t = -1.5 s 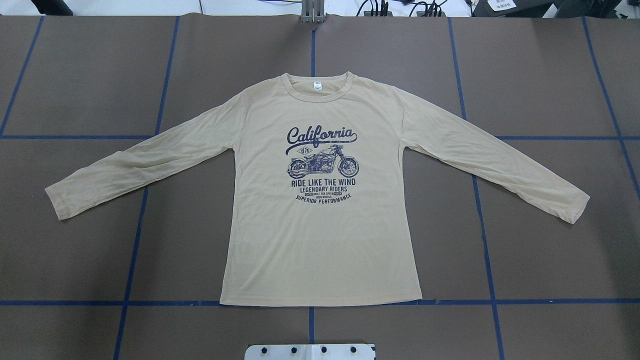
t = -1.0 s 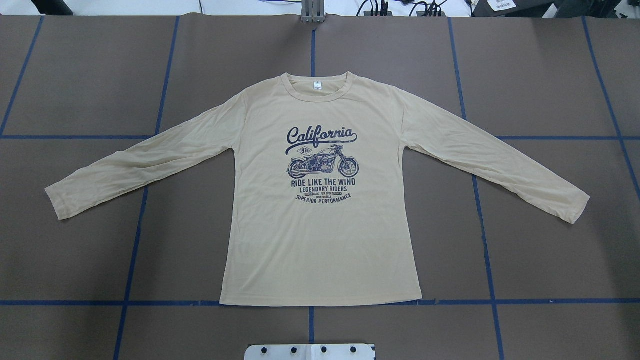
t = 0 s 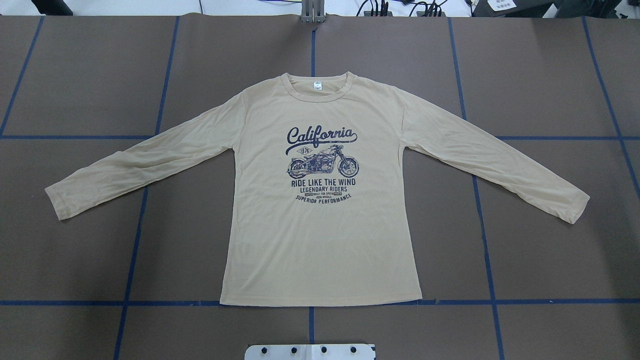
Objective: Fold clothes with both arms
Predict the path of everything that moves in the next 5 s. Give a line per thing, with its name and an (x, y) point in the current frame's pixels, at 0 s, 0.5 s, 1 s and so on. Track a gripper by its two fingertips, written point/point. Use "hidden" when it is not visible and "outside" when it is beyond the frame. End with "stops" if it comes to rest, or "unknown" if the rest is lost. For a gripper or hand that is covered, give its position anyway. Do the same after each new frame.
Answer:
robot's right gripper: outside outside outside outside (610, 171)/outside (570, 188)/(603, 189) (564, 195)/(592, 195) (565, 196)/(587, 196) (567, 198)/(587, 197) (572, 196)/(574, 196) (553, 183)/(553, 183)

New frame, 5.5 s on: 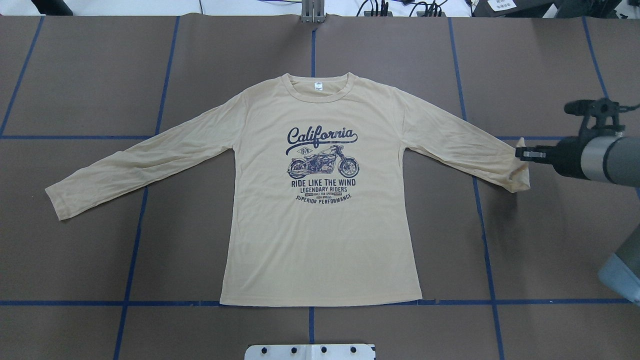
beige long-sleeve shirt: (312, 183) (300, 182) stops
robot's left gripper: outside outside outside outside outside outside outside/(23, 142) (19, 151)/(47, 170) (37, 170)/(61, 185) (48, 178)/(64, 188) (50, 183)/(63, 190)
robot's right gripper: (470, 118)/(471, 118) (362, 75)/(363, 75) (272, 74)/(273, 74) (233, 91)/(237, 92) (213, 82)/(248, 95) (296, 63)/(338, 72) (454, 99)/(500, 95) (565, 132)/(607, 124) (626, 151)/outside stops

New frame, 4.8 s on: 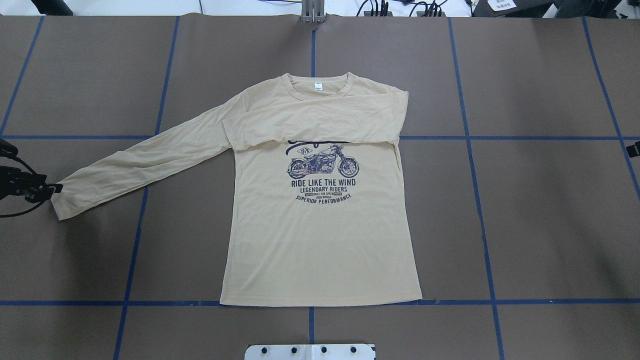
beige long-sleeve shirt: (297, 186) (297, 186) (297, 186) (298, 186) (305, 186) (314, 188) stops
robot's left gripper: (49, 181)/(64, 190) (52, 186)/(63, 192) (60, 190)/(62, 192) (76, 184)/(76, 184) (157, 132)/(158, 132) (287, 92)/(288, 92) (370, 87)/(371, 87) (382, 98)/(404, 95) (325, 118)/(364, 120) (229, 154)/(265, 163) (195, 214)/(231, 221)
robot's right gripper: (630, 153)/outside (630, 152)/outside (630, 151)/outside (630, 150)/outside (629, 150)/outside (629, 150)/outside (629, 150)/outside (625, 146)/outside (570, 139)/(612, 139) (479, 194)/(521, 198) (438, 248)/(480, 251)

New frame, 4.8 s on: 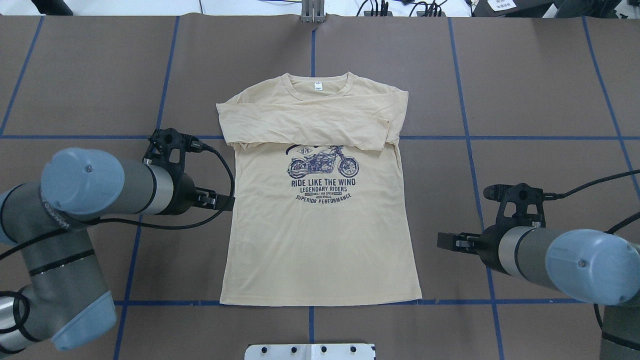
robot's left gripper: (197, 192)/(233, 202) (200, 252)/(236, 256) (214, 282)/(240, 284) (218, 299)/(240, 300) (222, 302)/(237, 303) (228, 301)/(229, 301) stops
robot's right gripper: (444, 237)/(486, 240) (432, 253)/(474, 257) (425, 253)/(468, 257) (425, 253)/(468, 257) (426, 255)/(469, 258) (425, 256)/(467, 261) (407, 268)/(447, 274) (402, 292)/(432, 296) (403, 296)/(425, 298) (406, 292)/(425, 293) (412, 292)/(418, 292)

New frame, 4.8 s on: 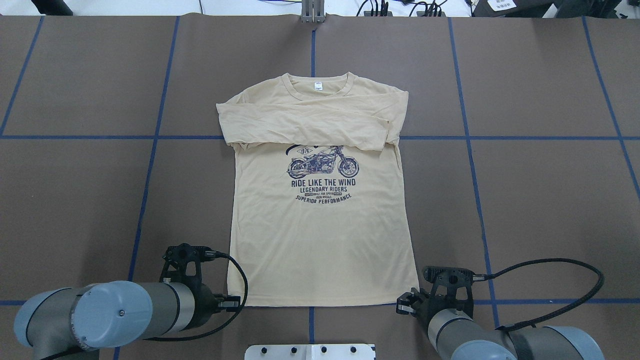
beige long-sleeve shirt: (317, 189) (314, 207) (311, 226) (306, 231) (300, 223) (299, 198) (298, 192) stops
robot's left gripper: (232, 301)/(233, 301) (233, 301)/(234, 301) (223, 317)/(224, 317) (186, 351)/(187, 351) (205, 285)/(207, 285) (203, 199)/(204, 199) (210, 149)/(211, 149) (197, 133)/(220, 138) (172, 159)/(208, 167) (191, 222)/(226, 226) (214, 238)/(236, 239)
robot's right gripper: (411, 292)/(420, 292) (413, 291)/(415, 291) (418, 286)/(420, 286) (436, 319)/(437, 319) (385, 236)/(385, 236) (385, 162)/(386, 162) (384, 139)/(385, 139) (375, 126)/(393, 132) (382, 125)/(420, 133) stops

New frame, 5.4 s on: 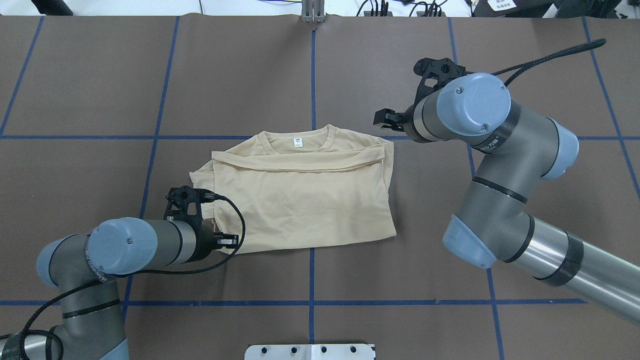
beige long-sleeve shirt: (298, 191) (288, 183) (279, 176) (259, 146) (249, 131) stops
robot's left gripper: (228, 238)/(236, 239) (221, 222)/(221, 222) (189, 143)/(190, 143) (214, 67)/(215, 67) (186, 32)/(204, 40) (143, 55)/(176, 68) (137, 114)/(168, 123) (178, 162)/(204, 164) (192, 180)/(211, 181) (187, 185)/(206, 186) (188, 191)/(207, 192)
robot's right gripper: (384, 125)/(422, 134) (383, 126)/(421, 134) (382, 127)/(420, 135) (380, 129)/(418, 137) (374, 130)/(412, 140) (334, 139)/(370, 155) (295, 156)/(327, 174) (288, 175)/(308, 187) stops

